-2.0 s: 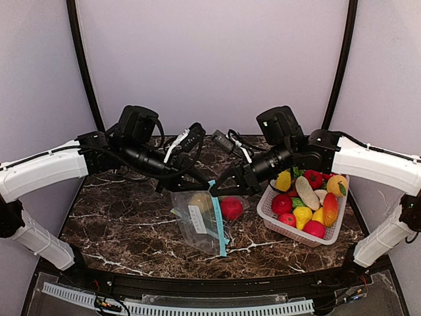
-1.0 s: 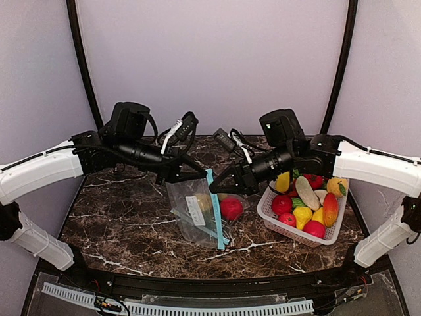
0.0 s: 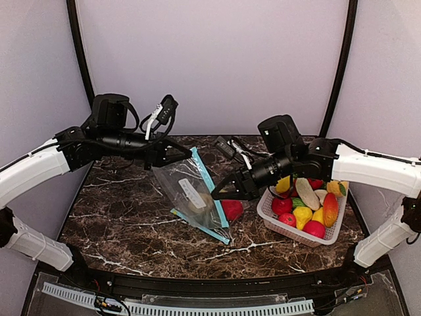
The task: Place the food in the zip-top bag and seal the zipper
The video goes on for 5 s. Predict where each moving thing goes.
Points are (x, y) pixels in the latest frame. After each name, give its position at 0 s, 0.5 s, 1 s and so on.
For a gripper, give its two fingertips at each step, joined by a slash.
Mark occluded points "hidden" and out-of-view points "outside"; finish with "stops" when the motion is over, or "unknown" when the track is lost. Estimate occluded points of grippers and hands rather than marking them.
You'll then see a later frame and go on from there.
empty clear zip-top bag with blue zipper: (192, 191) (187, 185) (183, 180) (179, 172) (177, 187) (177, 191) (178, 191) (178, 191) (177, 190) (177, 188) (185, 184)
robot's left gripper: (189, 152)/(190, 152) (182, 146)/(182, 147) (176, 139)/(176, 139) (174, 138)/(174, 138) (171, 154)/(171, 154) (170, 157)/(169, 158) (170, 158)/(169, 158) (170, 158)/(169, 158) (170, 158)/(169, 158) (170, 158)/(170, 158) (156, 134)/(163, 142)
robot's right gripper: (213, 197)/(214, 196) (214, 201)/(215, 200) (216, 207)/(216, 205) (221, 208)/(223, 205) (220, 188)/(225, 181) (202, 200)/(206, 192) (200, 198)/(203, 190) (200, 197)/(202, 189) (198, 199)/(200, 194) (198, 199)/(198, 199) (213, 187)/(213, 187)

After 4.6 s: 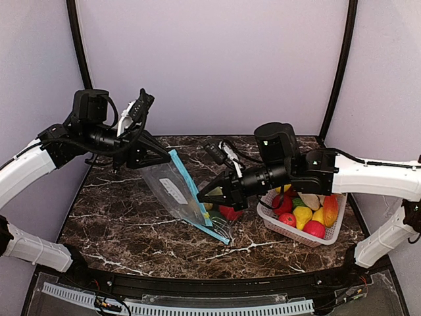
empty clear zip-top bag with blue zipper: (177, 188) (187, 183) (197, 178) (196, 178) (194, 177) (193, 176) (192, 176) (193, 176) (196, 177) stops
robot's left gripper: (171, 156)/(169, 158) (157, 137)/(165, 143) (186, 159)/(197, 159) (190, 159)/(196, 159) (188, 165)/(194, 166) (188, 167)/(194, 169) (187, 168)/(193, 170) (192, 175)/(197, 177) (194, 176)/(195, 176) (194, 174)/(194, 175) (196, 177)/(199, 178)
robot's right gripper: (198, 198)/(198, 198) (214, 186)/(214, 185) (202, 185)/(202, 185) stops

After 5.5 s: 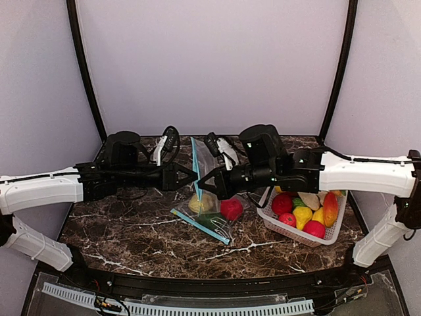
empty clear zip-top bag with blue zipper: (205, 177) (200, 179) (192, 179) (183, 177) (176, 175) (183, 179) (190, 182) (191, 182) stops
robot's left gripper: (193, 176)/(197, 176) (192, 176)/(196, 177) (183, 176)/(184, 176) (180, 176)/(181, 176) (169, 166)/(169, 166) (181, 174)/(181, 174) (190, 177)/(190, 177) (190, 177)/(190, 177) (176, 173)/(176, 173) (173, 178)/(180, 180) (182, 183)/(184, 184)
robot's right gripper: (199, 185)/(199, 185) (194, 187)/(194, 187) (209, 182)/(209, 182) (207, 177)/(217, 174) (229, 164)/(254, 159) (201, 174)/(220, 170) (183, 162)/(197, 160) (192, 161)/(198, 160) (204, 162)/(205, 161) stops

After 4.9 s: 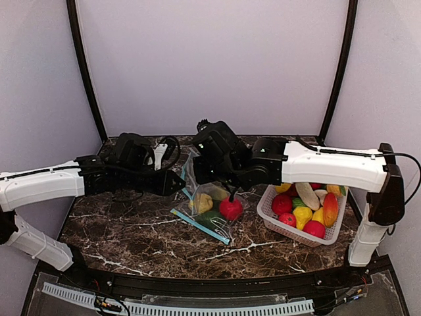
empty clear zip-top bag with blue zipper: (195, 182) (188, 177) (174, 169) (172, 170) (174, 172) (176, 174) (177, 175) (181, 178) (204, 189) (209, 198) (212, 205)
white radish with green leaves: (306, 190) (306, 190) (306, 190) (306, 190) (305, 192) (304, 193) (308, 193) (307, 188) (286, 156) (253, 160) (230, 164)
robot's left gripper: (181, 183)/(184, 184) (177, 179)/(177, 179) (170, 172)/(170, 172) (169, 174)/(169, 174) (171, 176)/(171, 176) (172, 178)/(173, 178) (174, 179)/(174, 179) (175, 179)/(175, 179) (204, 194)/(205, 194) (217, 201)/(217, 202) (217, 203)/(217, 203)
robot's right gripper: (203, 162)/(203, 162) (202, 164)/(204, 164) (210, 165)/(233, 157) (271, 170)/(295, 171) (289, 184)/(309, 184) (291, 188)/(311, 186) (295, 189)/(312, 188) (300, 179)/(312, 179) (279, 149)/(285, 150) (235, 159)/(240, 156) (227, 158)/(233, 157)

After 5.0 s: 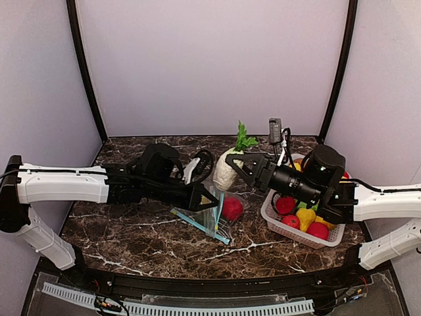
empty clear zip-top bag with blue zipper: (212, 205) (209, 202) (210, 203) (214, 204) (216, 208) (204, 211) (205, 206) (208, 202) (206, 199) (201, 188) (198, 185)
white radish with green leaves: (230, 164) (233, 170) (233, 169) (233, 164) (226, 167) (226, 174) (242, 175) (292, 185) (306, 207) (301, 207) (299, 207)
robot's left gripper: (217, 203)/(217, 203) (218, 202)/(218, 202) (218, 202)/(218, 202) (217, 204)/(217, 204) (217, 203)/(218, 203) (215, 206)/(215, 206) (215, 202)/(215, 202) (212, 203)/(213, 203) (210, 195)/(210, 195) (206, 182)/(206, 182) (204, 183)/(204, 183)
robot's right gripper: (227, 158)/(232, 156) (228, 165)/(235, 164) (233, 162)/(239, 161) (233, 158)/(237, 156) (224, 160)/(228, 158) (223, 168)/(229, 168) (232, 166)/(239, 167) (292, 177)/(304, 181) (297, 185)/(317, 190) (231, 180)/(247, 179) (207, 184)/(217, 183)

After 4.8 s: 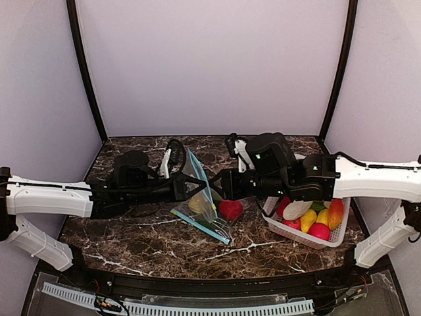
robot's left gripper: (205, 184)/(205, 184) (204, 183)/(204, 183) (194, 187)/(194, 187) (165, 160)/(186, 163) (169, 159)/(190, 172) (166, 157)/(184, 171) (167, 157)/(180, 170) (169, 162)/(175, 170) (172, 169)/(172, 169) (176, 165)/(177, 166) (179, 175)/(179, 176)
robot's right gripper: (210, 183)/(222, 181) (206, 188)/(214, 186) (208, 184)/(209, 184) (205, 182)/(206, 182) (200, 185)/(201, 185) (196, 188)/(197, 188) (193, 191)/(193, 190) (190, 196)/(190, 195) (196, 188)/(196, 188) (214, 173)/(239, 165) (281, 190)/(303, 194)

